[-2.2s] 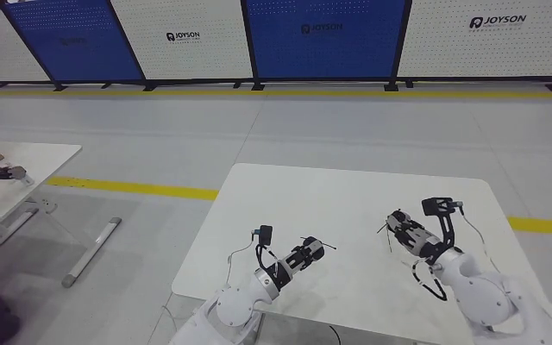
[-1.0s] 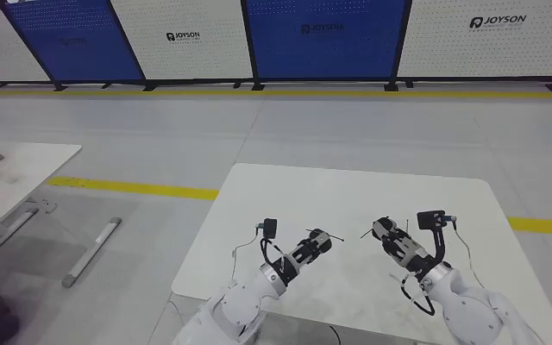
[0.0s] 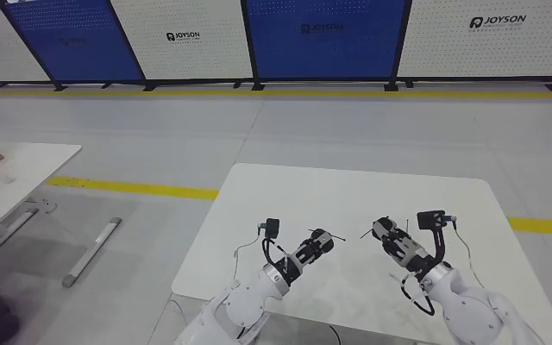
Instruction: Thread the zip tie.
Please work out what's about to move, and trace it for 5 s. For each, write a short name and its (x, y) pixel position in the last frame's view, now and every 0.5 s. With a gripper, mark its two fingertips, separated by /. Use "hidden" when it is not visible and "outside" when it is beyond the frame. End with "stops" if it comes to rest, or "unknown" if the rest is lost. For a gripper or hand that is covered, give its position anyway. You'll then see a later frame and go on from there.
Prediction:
black zip tie: (374, 227) (374, 227) (376, 229) (376, 229) (377, 230) (378, 231) (377, 232) (368, 230) (362, 227) stops
robot's right gripper: (372, 223)/(372, 223) (372, 223)/(372, 223) (374, 224)/(374, 224) (375, 224)/(375, 224) (375, 225)/(375, 225) (378, 228)/(378, 228) (378, 228)/(378, 228) (366, 225)/(366, 225) (360, 225)/(360, 225) stops

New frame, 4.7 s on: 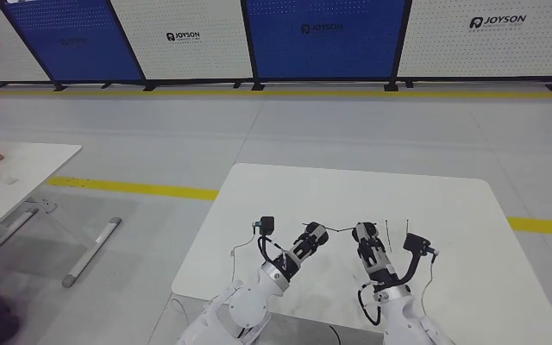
black zip tie: (357, 227) (361, 229) (357, 228) (354, 227) (346, 228) (351, 227) (349, 228) (351, 228) (353, 229) stops
robot's right gripper: (357, 223)/(357, 223) (360, 224)/(360, 224) (357, 223)/(357, 224) (354, 222)/(354, 222) (345, 223)/(345, 223) (350, 222)/(350, 223) (347, 223)/(347, 223) (350, 226)/(350, 226) (353, 225)/(353, 225) stops

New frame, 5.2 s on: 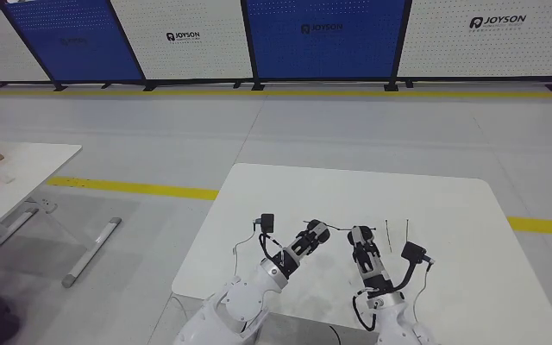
robot's right gripper: (352, 225)/(354, 226) (349, 225)/(349, 225) (342, 225)/(342, 225) (346, 225)/(346, 225) (349, 226)/(349, 226) (351, 227)/(351, 227) (353, 226)/(353, 227) (351, 226)/(351, 226) stops

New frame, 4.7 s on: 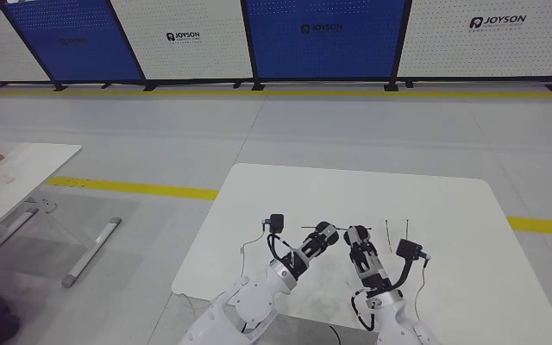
robot's right gripper: (349, 226)/(349, 226) (347, 226)/(347, 226) (344, 225)/(357, 228) (355, 225)/(355, 225) (350, 226)/(350, 226) (346, 226)/(356, 228) (351, 226)/(351, 226) (347, 226)/(348, 226) (345, 226)/(353, 228) (342, 229)/(364, 234) (353, 225)/(354, 225)

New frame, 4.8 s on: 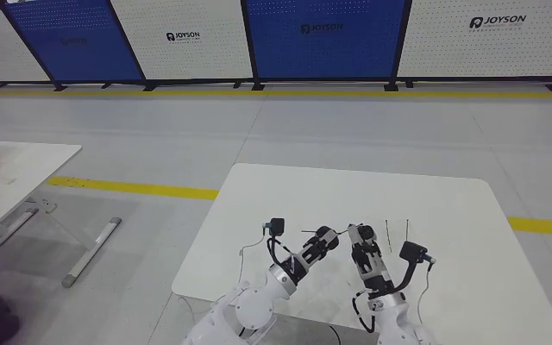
black zip tie: (321, 232) (330, 232) (340, 231) (338, 230) (334, 228) (330, 226) (336, 229) (332, 222) (331, 220) (335, 222) (339, 228)
black zip tie: (347, 229) (355, 229) (362, 229) (362, 227) (360, 225) (358, 223) (363, 227) (356, 216) (355, 213) (359, 216) (366, 223)
robot's left gripper: (336, 229)/(336, 229) (337, 230)/(337, 230) (333, 231)/(342, 227) (333, 226)/(335, 225) (334, 227)/(334, 227) (329, 223)/(329, 223) (334, 227)/(334, 227) (326, 216)/(326, 216) (327, 216)/(327, 216) (330, 218)/(330, 218) (336, 224)/(336, 224)
robot's right gripper: (347, 225)/(358, 228) (354, 225)/(354, 225) (358, 224)/(359, 224) (365, 223)/(366, 223) (364, 224)/(364, 224) (360, 224)/(378, 231) (365, 229)/(390, 241) (351, 237)/(391, 238) (345, 239)/(388, 236) (338, 239)/(379, 234) (344, 232)/(381, 229)

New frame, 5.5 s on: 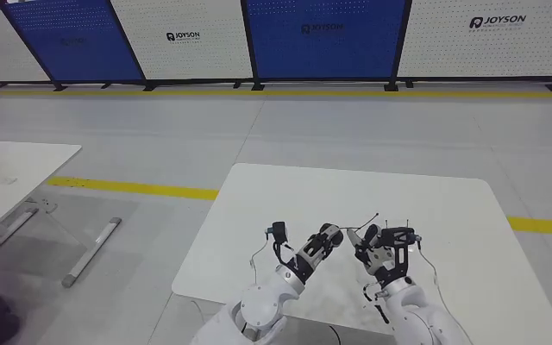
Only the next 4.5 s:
black zip tie: (341, 229) (340, 229) (339, 229) (337, 229) (336, 229) (336, 228) (335, 228) (334, 228) (330, 227) (329, 228)
black zip tie: (367, 223) (364, 225) (361, 227) (360, 227) (358, 227) (354, 229) (353, 229) (348, 231) (342, 232) (340, 233)
robot's right gripper: (345, 231)/(368, 228) (347, 230)/(362, 229) (351, 229)/(353, 229) (343, 230)/(354, 229) (346, 228)/(348, 228) (346, 229)/(347, 229) (344, 231)/(345, 231) (338, 235)/(339, 235) stops

